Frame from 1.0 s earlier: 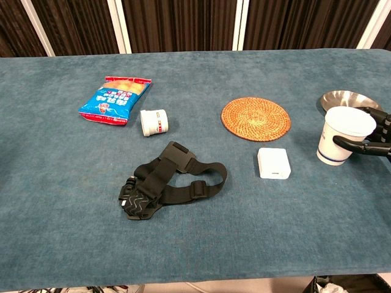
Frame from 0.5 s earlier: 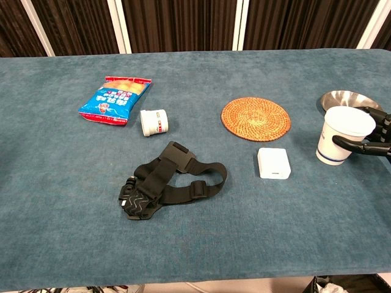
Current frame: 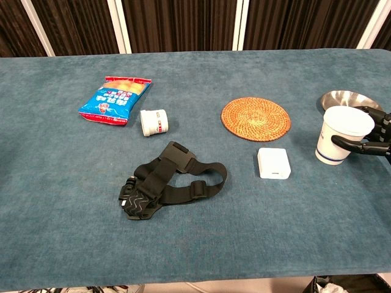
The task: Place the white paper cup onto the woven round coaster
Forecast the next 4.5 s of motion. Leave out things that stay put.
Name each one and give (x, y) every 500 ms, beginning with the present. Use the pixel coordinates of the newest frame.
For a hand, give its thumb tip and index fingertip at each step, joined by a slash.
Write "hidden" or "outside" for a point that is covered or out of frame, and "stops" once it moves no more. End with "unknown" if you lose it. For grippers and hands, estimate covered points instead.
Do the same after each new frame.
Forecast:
white paper cup: (341, 134) (342, 131) (330, 114) (293, 86) (258, 86) (257, 98) (260, 99) stops
five-fingered robot hand: (333, 139)/(351, 110) (334, 136)/(353, 107) (322, 120)/(341, 87) (284, 91)/(302, 59) (248, 89)/(267, 60) (247, 101)/(266, 74) (256, 108)/(271, 67) (316, 115)/(316, 58) outside outside

